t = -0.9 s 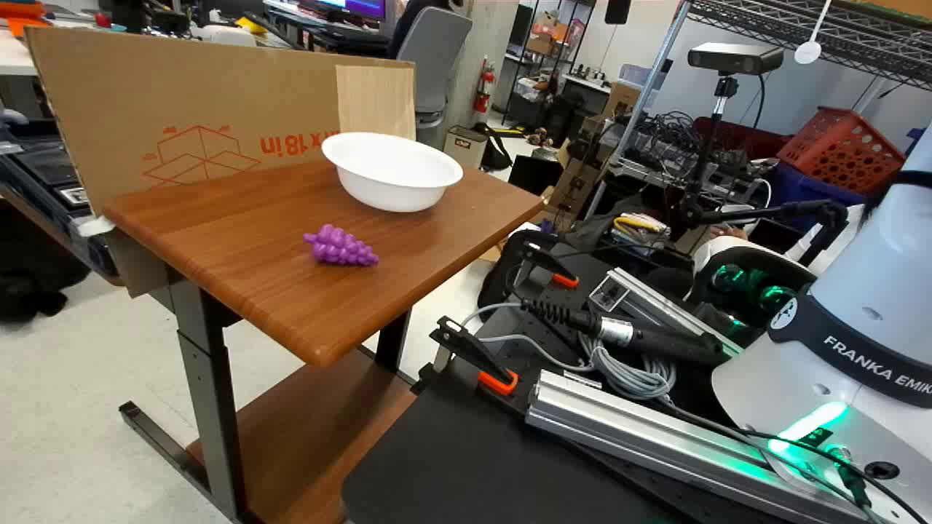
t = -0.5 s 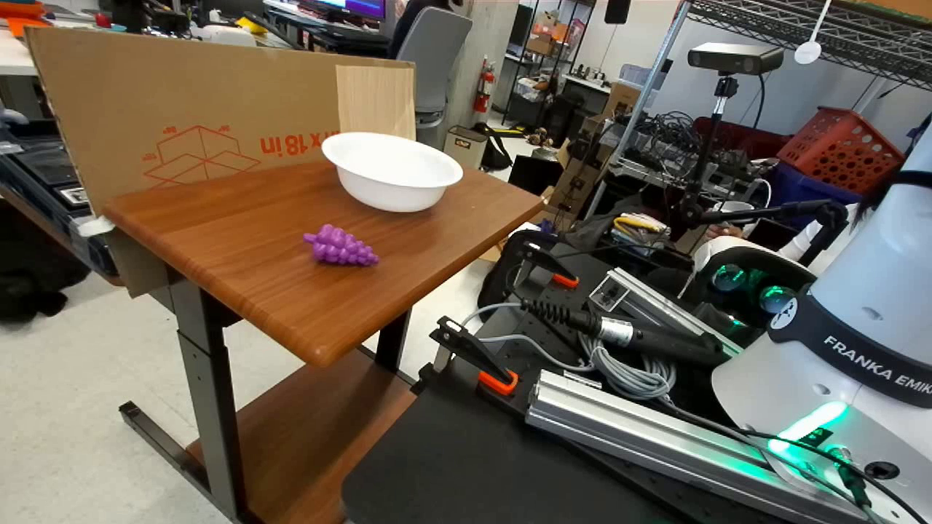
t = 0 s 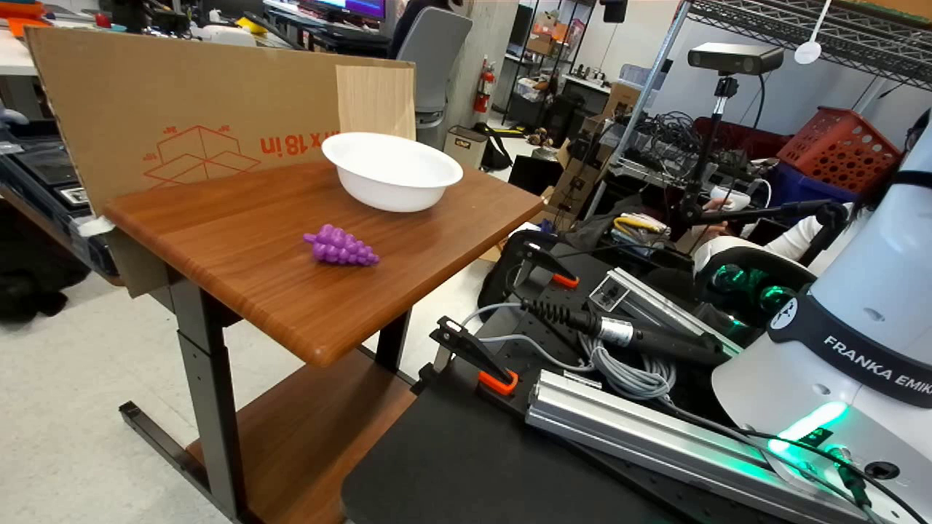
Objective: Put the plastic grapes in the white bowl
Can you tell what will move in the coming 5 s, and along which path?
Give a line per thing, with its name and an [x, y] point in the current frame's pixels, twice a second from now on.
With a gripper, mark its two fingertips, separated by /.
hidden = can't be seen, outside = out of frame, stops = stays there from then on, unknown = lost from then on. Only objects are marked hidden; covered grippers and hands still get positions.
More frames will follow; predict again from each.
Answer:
robot gripper: outside outside outside outside outside [476, 98]/[450, 80] [414, 129]/[400, 110] [358, 174]/[355, 152] [345, 217]/[345, 190] [337, 256]/[340, 226] [346, 257]/[349, 234]

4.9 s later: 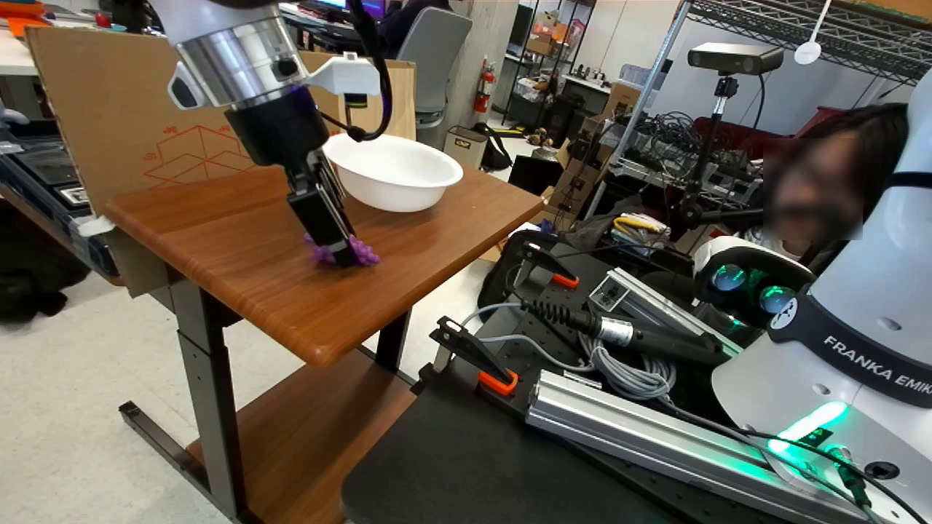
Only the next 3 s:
purple plastic grapes: [341, 247] [327, 220] [354, 133] [420, 81] [442, 106] [423, 147] [411, 172]
robot gripper: [348, 265]/[351, 240] [339, 236]/[343, 217] [365, 149]/[370, 136] [425, 94]/[433, 84] [439, 111]/[451, 101] [410, 142]/[427, 133] [393, 160]/[412, 151]

